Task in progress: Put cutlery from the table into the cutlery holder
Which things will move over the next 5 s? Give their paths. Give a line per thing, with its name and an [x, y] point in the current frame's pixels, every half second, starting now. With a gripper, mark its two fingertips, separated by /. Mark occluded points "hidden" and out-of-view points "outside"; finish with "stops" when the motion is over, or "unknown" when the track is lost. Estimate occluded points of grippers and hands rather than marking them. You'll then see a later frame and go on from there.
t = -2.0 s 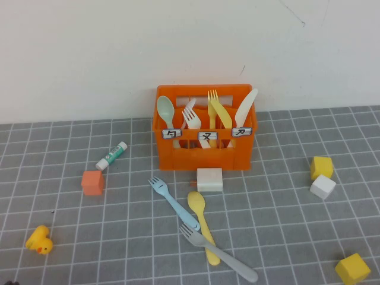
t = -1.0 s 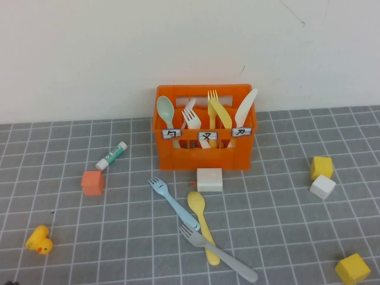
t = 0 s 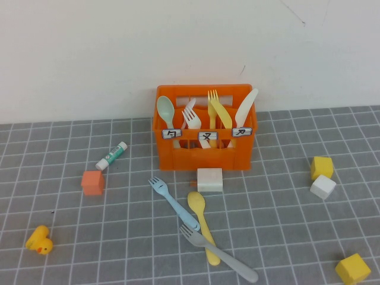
gray plastic fork: [218, 253] [218, 253] [218, 253] [218, 253] [218, 253] [218, 253] [218, 254] [210, 218] [189, 123] [168, 28] [208, 39]
light blue plastic fork: [174, 204] [174, 204] [174, 204] [174, 204] [174, 204] [174, 204] [170, 205] [165, 207] stops
yellow plastic spoon: [204, 227] [204, 227] [204, 227] [204, 227] [204, 227] [204, 227] [199, 227] [192, 226] stops
robot's left gripper: outside outside outside [17, 235]/[17, 235] [20, 249]/[20, 249] [24, 247]/[24, 247] [26, 246]/[26, 246] [28, 244]/[28, 244] stops
robot's right gripper: outside outside outside [340, 223]/[340, 223] [235, 238]/[235, 237] [221, 266]/[224, 237] [216, 266]/[221, 241] [217, 263]/[218, 255] [197, 229]/[199, 222] [166, 36]/[173, 28] [206, 45]/[214, 41]

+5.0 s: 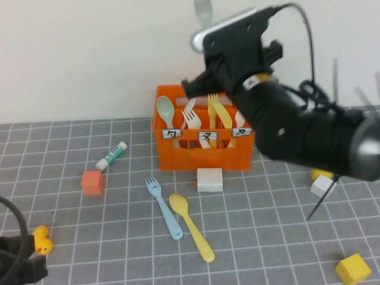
gray plastic fork: [208, 39] [199, 74] [199, 92] [201, 114] [202, 119] stops
light blue plastic fork: [164, 208] [164, 208] [164, 208] [164, 208] [164, 208] [164, 208] [164, 208] [164, 208] [164, 208] [162, 208] [151, 210]
robot's left gripper: [29, 243]/[29, 243] [30, 243]/[30, 243] [30, 243]/[30, 243] [31, 243]/[31, 243] [37, 257]/[37, 257] [112, 223]/[112, 223] [155, 220]/[155, 220] [149, 200]/[152, 199] [155, 202]/[174, 197] [160, 221]/[178, 219] [138, 224]/[156, 226]
robot's right gripper: [206, 45]/[214, 41] [195, 79]/[203, 76] [193, 95]/[200, 92] [196, 105]/[212, 99] [186, 73]/[192, 69] [242, 164]/[242, 164] [260, 264]/[260, 264] [197, 226]/[201, 221] [280, 200]/[283, 191] outside outside

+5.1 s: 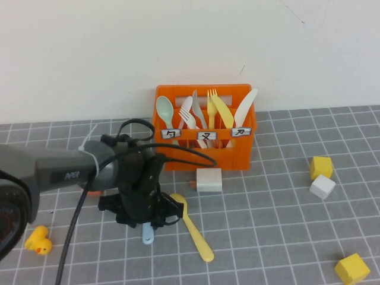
light blue plastic fork: [148, 210] [143, 207] [141, 206] [137, 183] [134, 155] [137, 120] [164, 58] [203, 68] [209, 86] [207, 100] [204, 114]
robot's left gripper: [135, 223]/[152, 224] [129, 214]/[147, 213] [134, 212]/[149, 211] [139, 214]/[146, 214] [137, 179]/[145, 179] [136, 125]/[144, 126] [170, 61]/[177, 61] [211, 75]/[218, 76] [214, 102]/[220, 104] [207, 95]/[225, 104] [200, 46]/[201, 46]

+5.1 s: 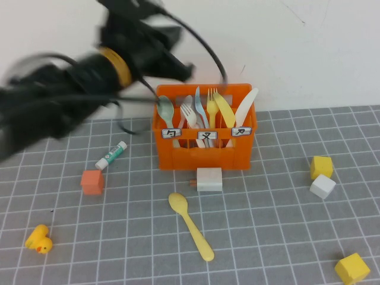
yellow plastic spoon: [191, 226] [191, 226] [191, 226] [191, 226] [191, 226] [191, 226] [189, 227] [183, 228] [179, 230] [178, 210] [177, 185]
robot's left gripper: [181, 32]/[181, 32] [154, 167]/[155, 167] [180, 231]/[206, 230] [174, 229]/[195, 231] [165, 233]/[186, 234] [209, 227]/[229, 225] [179, 233]/[200, 234] [167, 235]/[188, 237] [176, 239]/[194, 242] [174, 237]/[187, 239] [177, 229]/[184, 231]

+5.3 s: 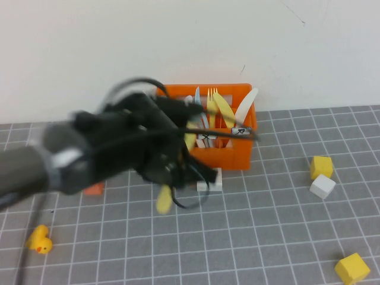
yellow plastic spoon: [177, 170] [97, 137] hidden [58, 130] stops
green and white glue stick: hidden [102, 152] [82, 137] stops
robot's left gripper: [172, 175]/[179, 177] [133, 61]/[133, 61] [108, 106]/[108, 106] [44, 35]/[44, 35] outside outside outside outside outside stops

